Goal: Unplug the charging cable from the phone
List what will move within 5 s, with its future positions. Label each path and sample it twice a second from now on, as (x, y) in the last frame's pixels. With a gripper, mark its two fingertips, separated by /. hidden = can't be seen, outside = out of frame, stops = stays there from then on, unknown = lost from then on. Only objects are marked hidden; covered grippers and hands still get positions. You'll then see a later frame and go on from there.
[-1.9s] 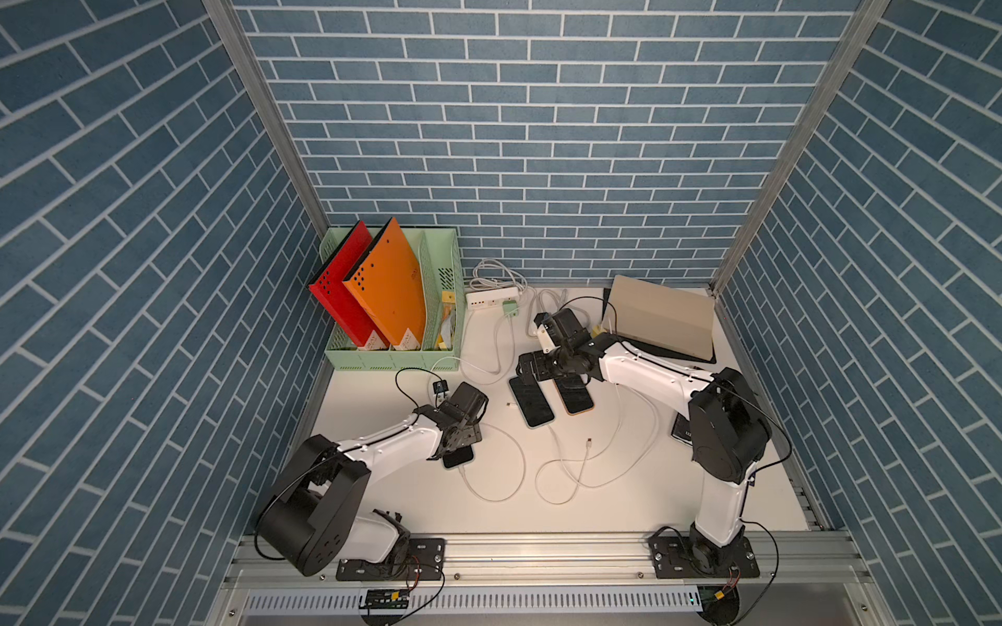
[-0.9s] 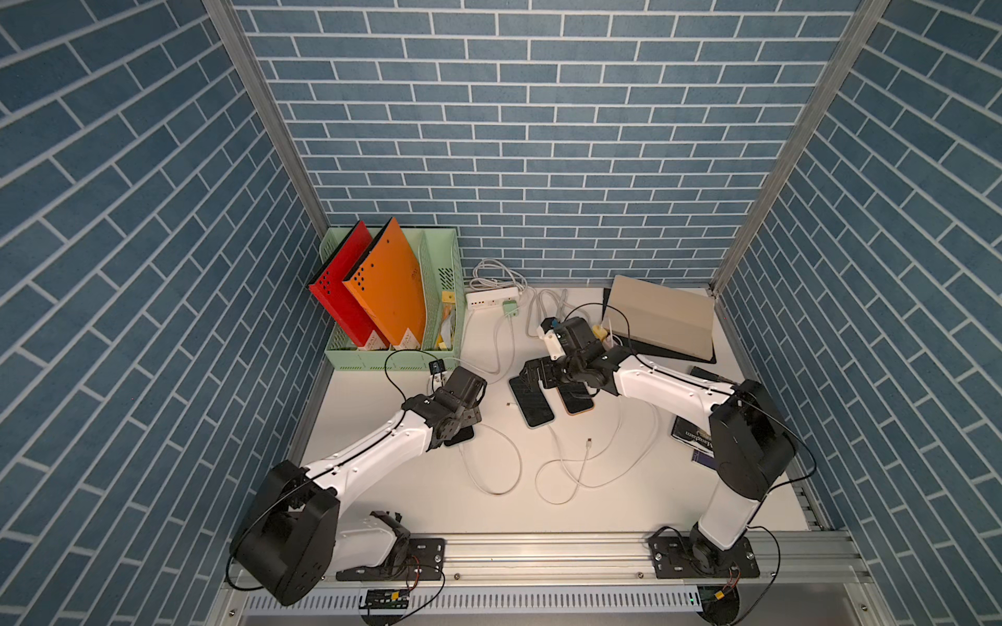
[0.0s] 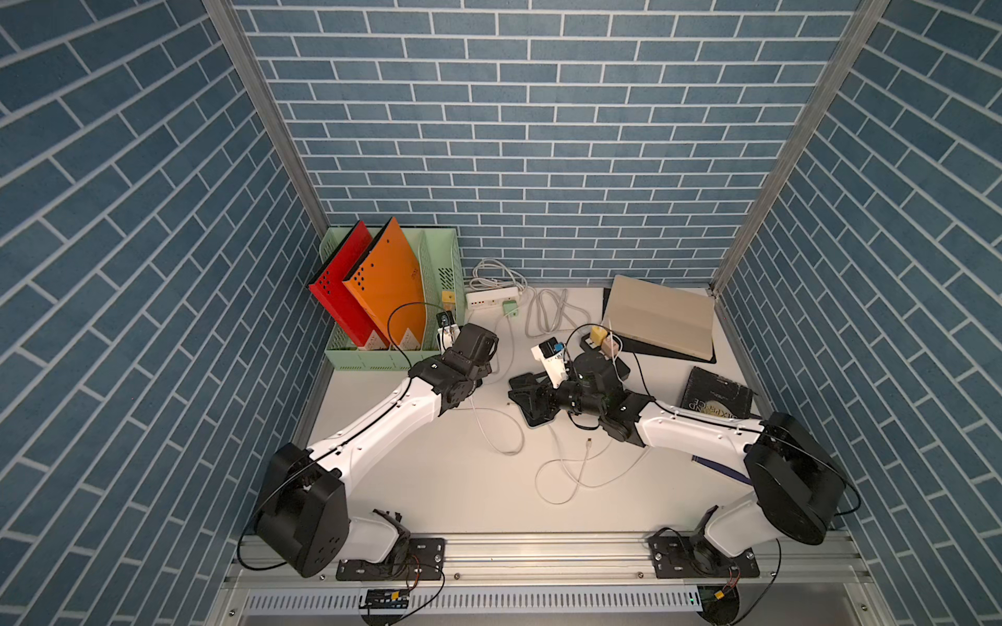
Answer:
black smartphone: hidden hidden hidden hidden hidden hidden hidden (462, 358) (465, 373) (469, 407) (476, 429)
robot's left gripper: (444, 362)/(476, 353) (446, 348)/(478, 339) (447, 345)/(479, 336) (447, 345)/(479, 336) (447, 345)/(479, 336) (445, 345)/(477, 335) (438, 342)/(471, 332) (438, 342)/(470, 332) (446, 365)/(477, 356) (453, 404)/(484, 396) (460, 429)/(490, 423)
robot's right gripper: (509, 394)/(528, 380) (491, 401)/(501, 394) (483, 398)/(488, 395) (478, 401)/(480, 399) (475, 403)/(476, 403) (476, 404)/(476, 403) (473, 409)/(476, 407) (477, 401)/(492, 393) (507, 366)/(533, 360) (543, 349)/(574, 349) (549, 345)/(579, 346)

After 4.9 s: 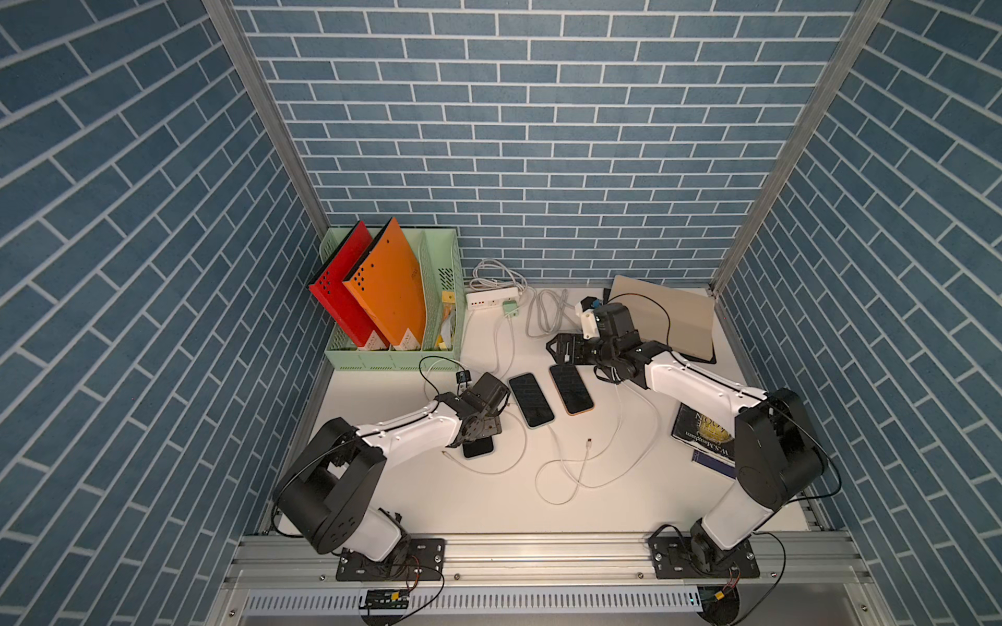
robot's left gripper: (460, 428)/(490, 421) (461, 431)/(491, 424) (454, 408)/(492, 403) (430, 373)/(471, 368) (380, 391)/(422, 382) (389, 376)/(429, 372) (394, 374)/(434, 375) (390, 367)/(431, 366) stops
robot's right gripper: (548, 345)/(578, 346) (557, 339)/(588, 341) (579, 326)/(612, 328) (626, 330)/(664, 332) (654, 357)/(694, 359) (664, 358)/(704, 360) (656, 368)/(694, 367) (657, 367)/(695, 366) (656, 367)/(695, 365) (652, 372)/(690, 367) (647, 375)/(685, 367)

